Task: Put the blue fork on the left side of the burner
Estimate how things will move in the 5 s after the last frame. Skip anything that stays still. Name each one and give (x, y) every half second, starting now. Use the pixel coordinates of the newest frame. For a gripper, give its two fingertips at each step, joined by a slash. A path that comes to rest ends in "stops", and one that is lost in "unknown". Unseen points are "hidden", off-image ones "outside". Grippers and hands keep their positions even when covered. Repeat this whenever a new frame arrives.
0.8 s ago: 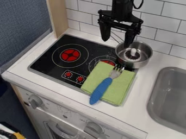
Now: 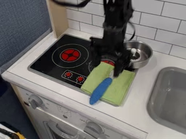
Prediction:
fork with blue handle: (106, 85) (106, 85) (106, 85) (104, 81) (96, 62) (82, 48) (69, 40) (66, 38) (64, 41) (65, 42) (66, 42)
black robot gripper: (96, 66)/(116, 76) (90, 82)/(109, 93) (93, 86)/(108, 95) (95, 84)/(104, 89) (88, 65)/(97, 68) (75, 50)/(84, 53) (62, 42)/(71, 44) (59, 41)/(67, 42) (57, 43)/(65, 44) (57, 43)/(70, 47) (58, 44)/(73, 48)

